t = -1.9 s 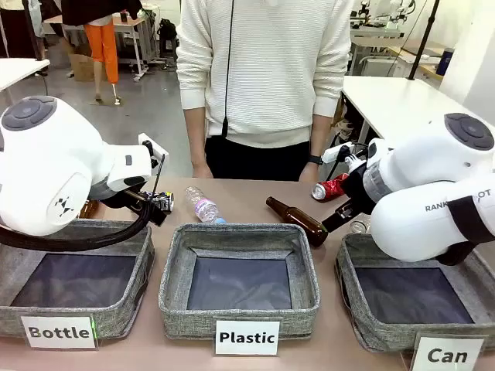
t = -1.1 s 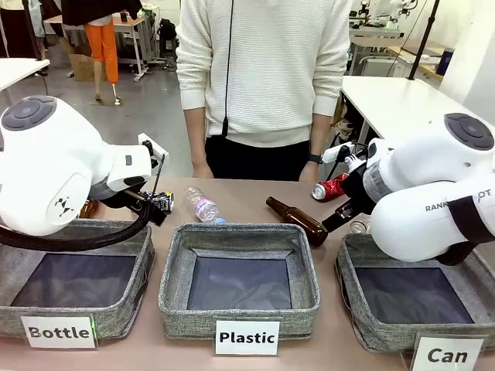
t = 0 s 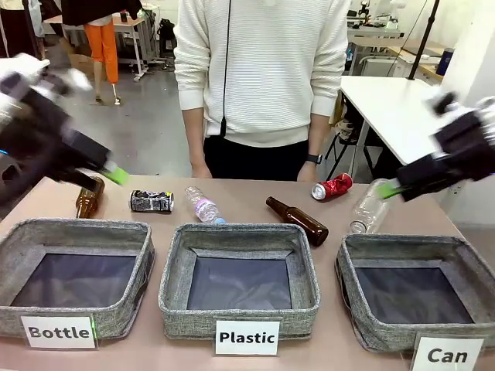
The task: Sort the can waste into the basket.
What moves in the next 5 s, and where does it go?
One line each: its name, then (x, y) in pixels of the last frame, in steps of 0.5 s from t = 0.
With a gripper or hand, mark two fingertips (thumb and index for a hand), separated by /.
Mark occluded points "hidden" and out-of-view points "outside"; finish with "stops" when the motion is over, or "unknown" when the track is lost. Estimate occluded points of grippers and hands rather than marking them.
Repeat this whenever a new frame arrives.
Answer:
brown glass bottle: (89, 199) (89, 199) (89, 199) (89, 199) (89, 199) (90, 199) (188, 140) (225, 103) (173, 144) (88, 228) (71, 264)
hand on the left: (210, 182)/(203, 192) (210, 182)/(202, 192) (209, 182)/(201, 192) (175, 183)/(163, 191) (118, 184)/(101, 189) (102, 206)/(76, 210) (201, 130)/(190, 153) (226, 94)/(235, 115) (179, 138)/(174, 160) (132, 183)/(107, 205) (157, 147)/(140, 165)
robot's left gripper: (123, 188)/(101, 193) outside outside outside outside stops
robot's right gripper: (387, 191)/(362, 188) outside outside outside outside outside outside (413, 160)/(413, 193) (407, 161)/(409, 196) (378, 158)/(387, 191) (342, 153)/(350, 179)

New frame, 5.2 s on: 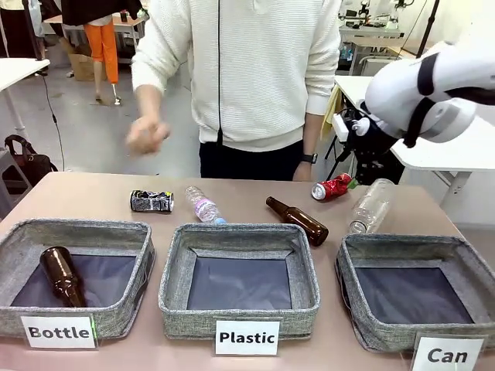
small plastic bottle with pink label: (204, 206) (204, 206) (204, 206) (204, 206) (204, 206) (212, 185) (233, 132) (245, 91) (240, 134) (229, 234) (223, 270)
crushed red can: (332, 187) (332, 187) (332, 187) (332, 187) (333, 188) (338, 182) (349, 168) (383, 180) (428, 226) (429, 257) (419, 277)
hand on the left: (167, 133)/(154, 149) (177, 159)/(168, 172) (187, 178)/(182, 188) (199, 169)/(196, 179) (212, 161)/(210, 170) (223, 143)/(227, 154) (230, 112)/(247, 128) (234, 87)/(260, 101) (235, 121)/(248, 135) (231, 173)/(223, 196) (219, 143)/(215, 157)
robot's right gripper: (334, 157)/(342, 182) (331, 161)/(339, 185) (328, 163)/(337, 184) (323, 174)/(333, 192) (325, 186)/(328, 191) (326, 187)/(328, 190) (330, 159)/(334, 168) (370, 169)/(377, 180) (414, 226)/(424, 238) (412, 236)/(432, 258) (411, 233)/(435, 258)

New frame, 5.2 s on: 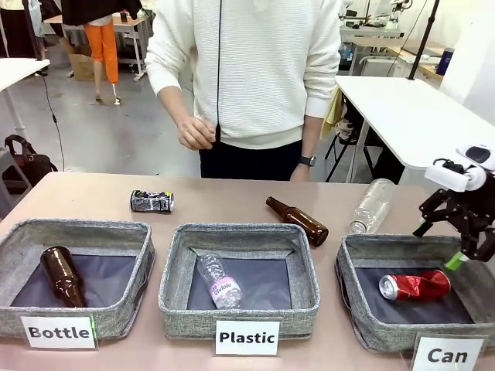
brown glass bottle: (299, 222) (299, 222) (299, 222) (299, 222) (299, 222) (299, 222) (296, 222) (266, 141) (247, 87) (169, 162) (104, 273)
hand on the left: (214, 131)/(211, 141) (193, 182)/(186, 190) (191, 181)/(185, 190) (201, 172)/(196, 182) (211, 164)/(207, 173) (237, 163)/(236, 174) (289, 210)/(276, 215) (259, 127)/(265, 152) (236, 75)/(257, 97) (172, 149)/(172, 165) (117, 257)/(98, 276)
hand on the right: (290, 185)/(296, 195) (278, 183)/(285, 192) (284, 185)/(290, 194) (290, 185)/(296, 194) (297, 185)/(303, 195) (301, 185)/(307, 195) (300, 184)/(306, 193) (298, 185)/(304, 194) (295, 186)/(301, 195) (292, 185)/(298, 195) (288, 183)/(295, 192)
robot's left gripper: outside outside outside outside outside outside outside (56, 150)/(45, 144) (85, 161)/(73, 146) (81, 168)/(84, 148) outside
robot's right gripper: (411, 230)/(438, 258) (408, 204)/(424, 224) (388, 175)/(397, 162) (386, 175)/(392, 151) (382, 176)/(389, 151) stops

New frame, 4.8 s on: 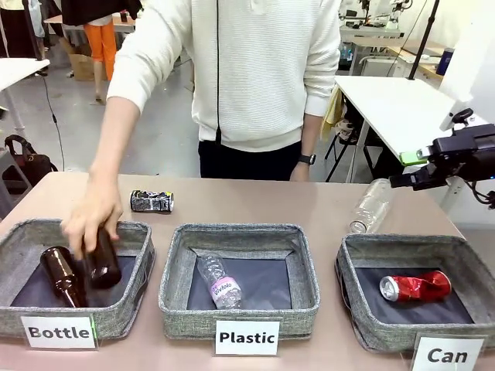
black patterned can: (152, 202) (152, 202) (152, 202) (152, 202) (152, 202) (152, 202) (152, 202) (152, 202) (152, 202) (153, 199) (147, 190)
brown glass bottle: (98, 254) (104, 275) stops
large clear plastic bottle: (372, 206) (372, 206) (372, 206) (372, 206) (372, 206) (372, 206) (372, 206) (372, 206) (314, 180) (292, 83) (283, 120)
hand on the left: (115, 238)/(90, 250) (119, 252)/(99, 267) (162, 184)/(151, 195) (195, 164)/(189, 174) (196, 180)/(189, 189) (193, 180)/(187, 189) (200, 181)/(194, 190) (213, 182)/(206, 191) stops
hand on the right: (290, 185)/(296, 194) (286, 184)/(292, 193) (283, 186)/(289, 195) (282, 184)/(288, 194) (285, 182)/(291, 191) (286, 183)/(292, 192) (313, 184)/(327, 192) (359, 186)/(384, 192) (312, 161)/(329, 185) (309, 94)/(270, 94) (299, 118)/(273, 137)
robot's left gripper: outside/(6, 121) outside outside outside (19, 139)/(19, 115) (106, 171)/(113, 145) (135, 188)/(144, 165) (140, 212)/(147, 190) (144, 213)/(147, 204) (146, 206)/(146, 203) (142, 206)/(144, 197)

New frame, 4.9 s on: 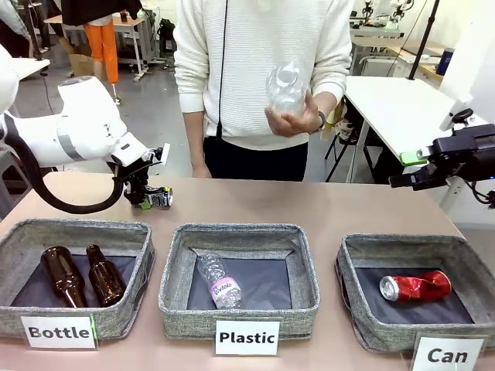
black patterned can: (151, 197) (134, 163) (57, 145) (29, 173) (16, 182) (103, 173) (307, 171) (405, 208) (432, 243) (430, 259) (419, 295)
small plastic bottle with pink label: (220, 284) (220, 284) (206, 284) (199, 281) stops
large clear plastic bottle: (287, 91) (265, 235) (240, 273) (245, 278) (248, 277) stops
hand on the left: (211, 182)/(203, 191) (207, 181)/(200, 190) (203, 181)/(196, 190) (200, 180)/(193, 190) (193, 180)/(187, 189) (187, 180)/(181, 189) (186, 180)/(180, 189) (190, 180)/(184, 189) (200, 180)/(193, 190) (208, 181)/(200, 190) (210, 182)/(203, 191)
hand on the right: (308, 94)/(268, 111) (262, 211)/(292, 238) (242, 249)/(258, 277) (243, 253)/(265, 285) (266, 196)/(283, 222) (278, 162)/(284, 169) (290, 182)/(297, 191) (292, 183)/(299, 192) (297, 184)/(303, 194) stops
robot's left gripper: (143, 207)/(145, 198) (125, 178)/(126, 169) (51, 168)/(54, 156) (8, 209)/(18, 193) (6, 215)/(17, 199) (68, 199)/(77, 183) (289, 190)/(285, 173) (386, 222)/(380, 207) (427, 258)/(420, 243) (428, 265)/(412, 229) (432, 260)/(418, 225)
robot's right gripper: (382, 175)/(389, 151) (382, 175)/(389, 151) (382, 175)/(389, 151) (382, 175)/(389, 151) (382, 175)/(389, 151) (418, 171)/(427, 146) outside outside outside outside outside

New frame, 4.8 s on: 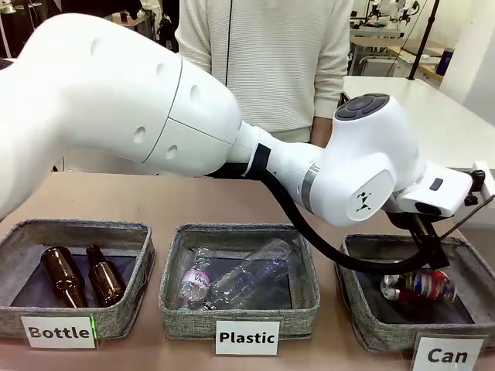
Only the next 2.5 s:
black patterned can: (422, 284) (416, 311) (415, 317) stops
robot's left gripper: (433, 262)/(421, 234) (430, 255)/(415, 219) (361, 189)/(338, 167) (176, 112)/(153, 120) (48, 112)/(49, 146) (21, 138)/(40, 174)
robot's right gripper: outside outside outside (441, 183)/(464, 157) (362, 176)/(375, 141) (383, 157)/(391, 116)

